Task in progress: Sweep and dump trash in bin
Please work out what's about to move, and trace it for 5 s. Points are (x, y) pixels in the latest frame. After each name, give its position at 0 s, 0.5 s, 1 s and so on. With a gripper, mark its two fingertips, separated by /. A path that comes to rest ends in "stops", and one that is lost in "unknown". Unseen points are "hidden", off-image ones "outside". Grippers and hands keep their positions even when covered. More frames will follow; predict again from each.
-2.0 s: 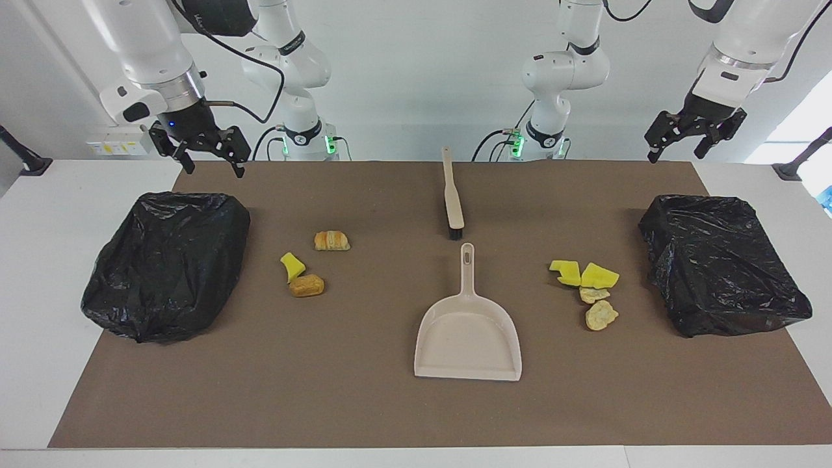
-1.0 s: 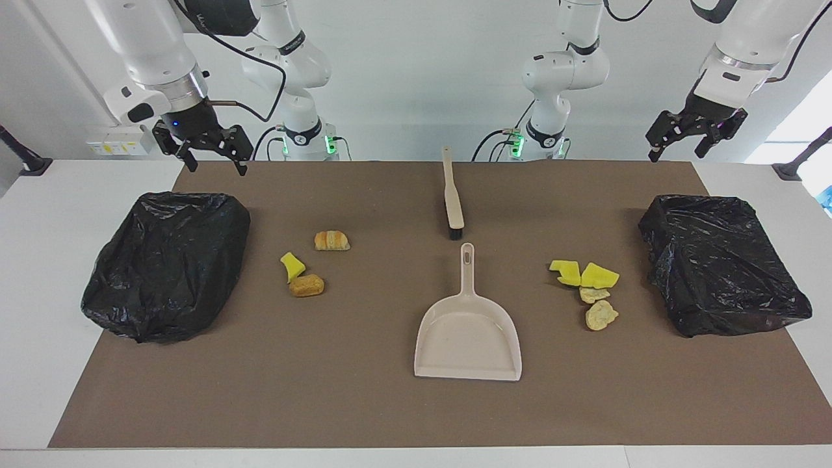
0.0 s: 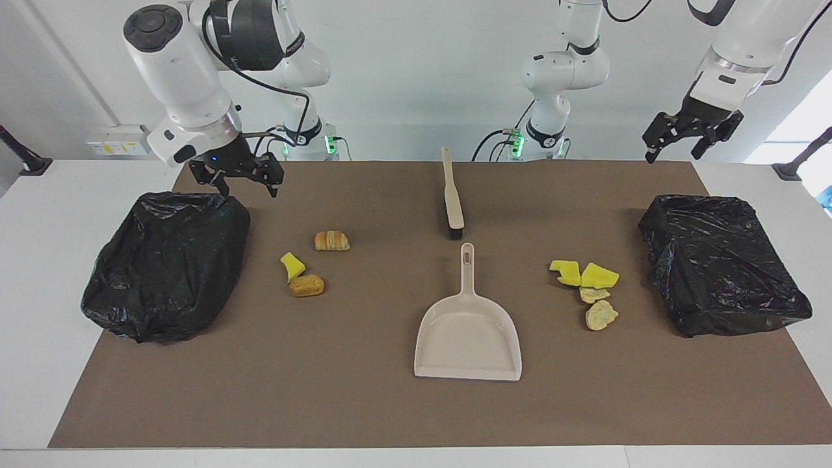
beige dustpan: (468, 329) (468, 329) (468, 329) (468, 329) (468, 329) (468, 329) (468, 329) (468, 329) (467, 328) (465, 324) (444, 316)
beige hand brush: (452, 199) (452, 199) (452, 199) (452, 199) (452, 199) (452, 199) (452, 199) (452, 199) (463, 199) (495, 198) (546, 198)
robot's left gripper: (653, 160)/(695, 156) (644, 163)/(686, 160) (580, 186)/(621, 186) (499, 179)/(536, 183) (451, 175)/(482, 178) (438, 172)/(469, 175) (435, 170)/(464, 173) (440, 171)/(456, 172) (454, 169)/(462, 169) (481, 164)/(490, 163) (531, 160)/(541, 159)
robot's right gripper: (228, 193)/(273, 193) (247, 220)/(292, 218) (284, 239)/(328, 236) (312, 251)/(355, 246) (346, 258)/(387, 252) (382, 261)/(421, 258) (425, 275)/(463, 274) (448, 278)/(485, 276) (456, 277)/(477, 277) (454, 273)/(466, 272) (417, 262)/(429, 258)

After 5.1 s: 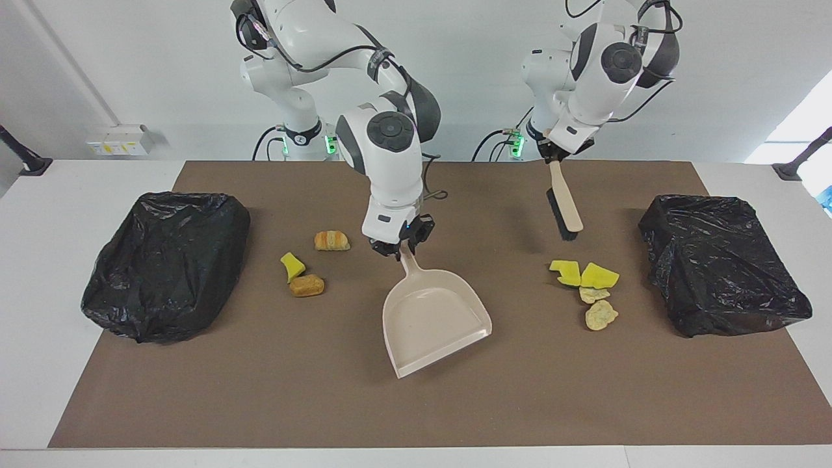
beige dustpan: (433, 313) (413, 286) (402, 265) (403, 264) (402, 261) stops
beige hand brush: (563, 199) (633, 229) (629, 258) (578, 261) (528, 254) (499, 244) (512, 247) (542, 274) (492, 270) (443, 233) (490, 238)
yellow sponge piece: (566, 272) (566, 272) (564, 272) (533, 274) (499, 273) (479, 273) (473, 270) (472, 270) (464, 265) (417, 233) (419, 236)
yellow sponge wedge: (599, 276) (599, 276) (598, 276) (560, 282) (512, 298) (493, 308) (494, 306) (488, 305) (468, 300) (421, 263) (420, 266)
pale bread scrap: (594, 294) (594, 294) (593, 294) (562, 299) (527, 300) (502, 297) (499, 293) (492, 290) (469, 283) (421, 249) (423, 251)
bread piece with golden crust: (601, 315) (601, 315) (600, 315) (585, 320) stops
robot's left gripper: (546, 161)/(556, 160) (612, 200)/(621, 198) (608, 226)/(618, 223) (558, 233)/(567, 231) (502, 221)/(511, 220) (483, 215)/(492, 214) (506, 208)/(516, 208) (537, 247)/(547, 248) (490, 237)/(500, 239) (441, 202)/(450, 204) (482, 199)/(492, 200)
robot's right gripper: (400, 259)/(413, 254) (361, 249)/(369, 240) (350, 248)/(354, 237) (354, 254)/(356, 243) (354, 252)/(356, 242) (353, 250)/(353, 239) (352, 250)/(353, 239) (350, 248)/(351, 238) (348, 246)/(349, 236) (349, 247)/(350, 237) (353, 252)/(355, 241)

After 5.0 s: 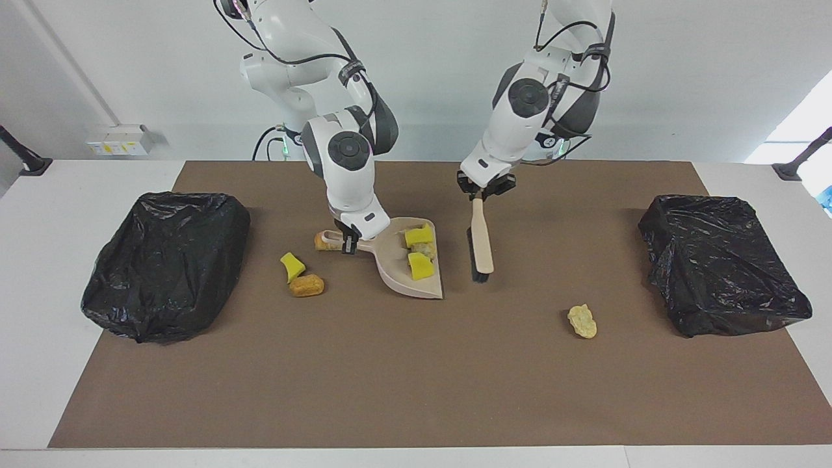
beige dustpan: (400, 255) (403, 261) (395, 255) (399, 255) (403, 255) (405, 256) (404, 254) (403, 254) (405, 258) (392, 259) (357, 237)
beige hand brush: (480, 235) (594, 264) (626, 300) (561, 289) (496, 278) (471, 266) (457, 250) (440, 234) (452, 228) (500, 229) (511, 223)
yellow sponge piece: (419, 235) (423, 241) (414, 235) (417, 236) (420, 236) (424, 237) (423, 234) (420, 232) (424, 233) (413, 234) (375, 210)
yellow sponge wedge: (420, 265) (423, 271) (416, 266) (420, 266) (424, 266) (426, 267) (423, 265) (414, 261) (414, 263) (401, 265) (363, 244)
pale bread scrap: (422, 251) (428, 257) (419, 251) (422, 251) (425, 252) (429, 252) (428, 250) (425, 247) (427, 250) (414, 250) (378, 227)
bread piece with golden crust: (582, 321) (582, 321) (580, 321) (527, 311) (474, 302) (453, 295) (443, 286) (433, 280) (432, 282) (421, 282) (386, 259)
robot's left gripper: (474, 199)/(484, 199) (583, 229)/(594, 228) (609, 264)/(620, 263) (549, 264)/(559, 265) (488, 246)/(497, 249) (473, 234)/(482, 238) (460, 212)/(469, 216) (446, 198)/(454, 203) (455, 190)/(464, 195) (496, 192)/(506, 192) (502, 189)/(512, 189)
robot's right gripper: (352, 251)/(353, 241) (355, 255)/(356, 245) (348, 249)/(350, 238) (345, 248)/(347, 237) (352, 249)/(354, 238) (359, 251)/(361, 241) (356, 247)/(358, 237) (355, 247)/(357, 236) (357, 250)/(360, 239) (341, 259)/(343, 247) (305, 242)/(306, 230)

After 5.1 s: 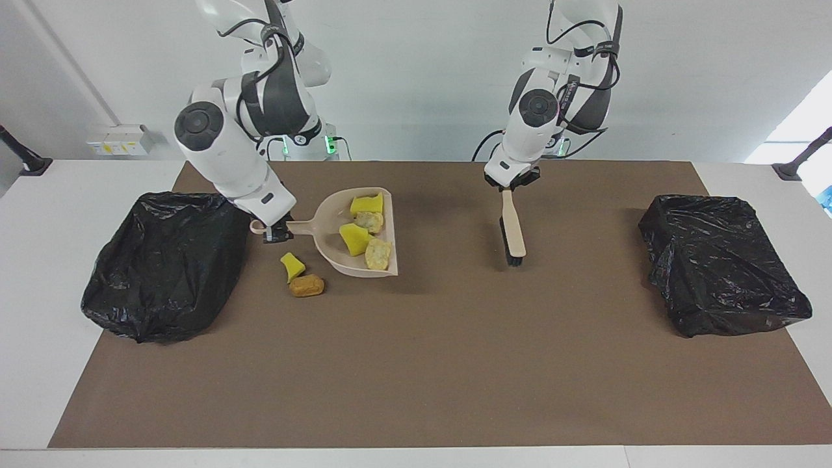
beige dustpan: (348, 231) (256, 215) (180, 209) (131, 211) (131, 212) (124, 210) (127, 202) (158, 213) (214, 235) (316, 253) (396, 276)
beige hand brush: (511, 221) (501, 222) (490, 214) stops
yellow sponge piece: (367, 204) (282, 190) (211, 186) (168, 193) (175, 198) (183, 208) (182, 214) hidden (179, 214) stops
yellow sponge wedge: (354, 238) (264, 221) (185, 212) (142, 216) (147, 219) (170, 237) (185, 246) hidden (186, 242) stops
pale bread scrap: (369, 221) (284, 207) (209, 203) (165, 208) (171, 212) (174, 229) (170, 241) hidden (168, 242) stops
bread piece with golden crust: (377, 254) (287, 238) (205, 234) (155, 239) (168, 251) (196, 268) (196, 268) (196, 268) hidden (196, 268) (196, 268)
robot's left gripper: (500, 190)/(510, 190) (487, 193)/(496, 193) (479, 185)/(487, 184) (476, 184)/(484, 183) (470, 184)/(493, 182) (498, 200)/(529, 193) (551, 199)/(583, 193) (582, 192)/(615, 187) (607, 185)/(641, 179) (630, 156)/(668, 150) (641, 144)/(681, 139)
robot's right gripper: (290, 237)/(291, 225) (192, 216)/(195, 204) (114, 199)/(119, 187) (50, 187)/(57, 175) (61, 181)/(70, 170) (52, 172)/(62, 162) (47, 156)/(58, 146) (104, 160)/(118, 152) (189, 175)/(205, 172) (317, 185)/(331, 185) (398, 217)/(411, 217)

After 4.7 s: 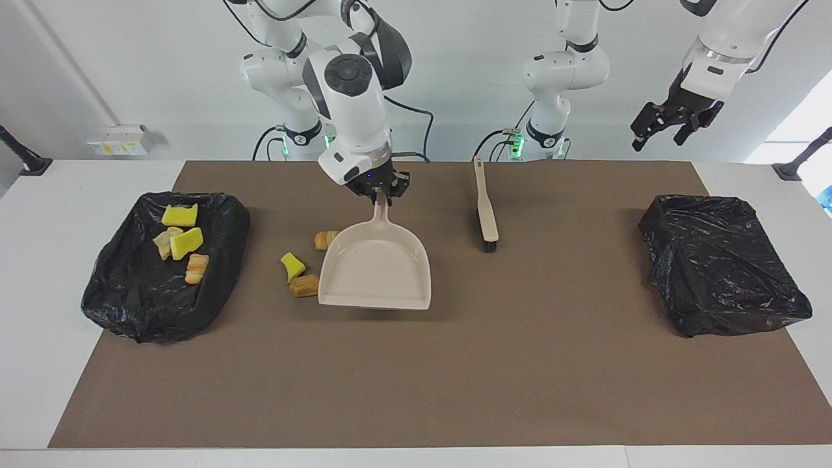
beige dustpan: (376, 263) (414, 288) (443, 309) (452, 309) stops
robot's right gripper: (372, 202)/(385, 202) (413, 230)/(425, 230) (440, 255)/(452, 255) (451, 245)/(477, 243) (432, 201)/(470, 197) (439, 172)/(474, 167) (457, 162)/(490, 156) (465, 179)/(490, 176) (474, 183)/(492, 182) (477, 185)/(490, 185) (477, 188)/(485, 187)

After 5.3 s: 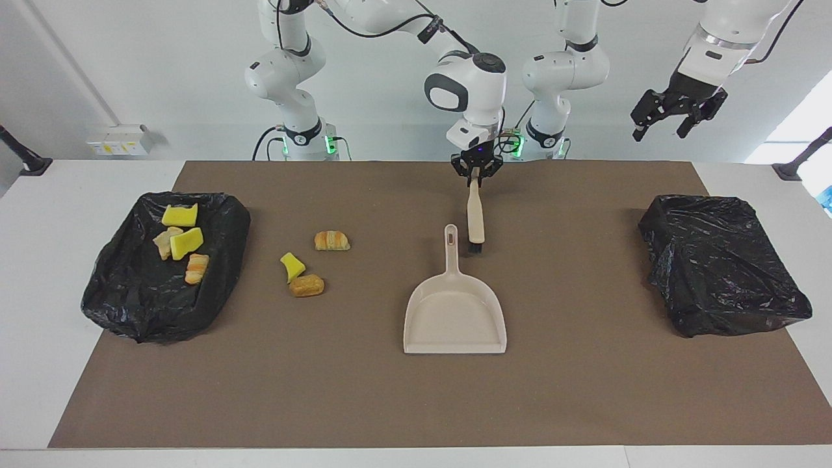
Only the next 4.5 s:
beige hand brush: (476, 211) (451, 198) (420, 191) (381, 192) (341, 203) (299, 217) (269, 230) (260, 235) (270, 239) (292, 242)
small yellow sponge piece: (293, 266) (293, 266) (293, 266) (293, 266) (293, 266) (293, 266) (293, 266) (293, 266) (295, 266) (313, 265)
robot's right gripper: (470, 185)/(479, 186) (449, 171)/(457, 173) (428, 162)/(436, 165) (382, 154)/(391, 157) (348, 165)/(357, 168) (305, 177)/(315, 180) (264, 195)/(274, 196) (253, 201)/(263, 200) (258, 207)/(268, 205) (276, 214)/(285, 212)

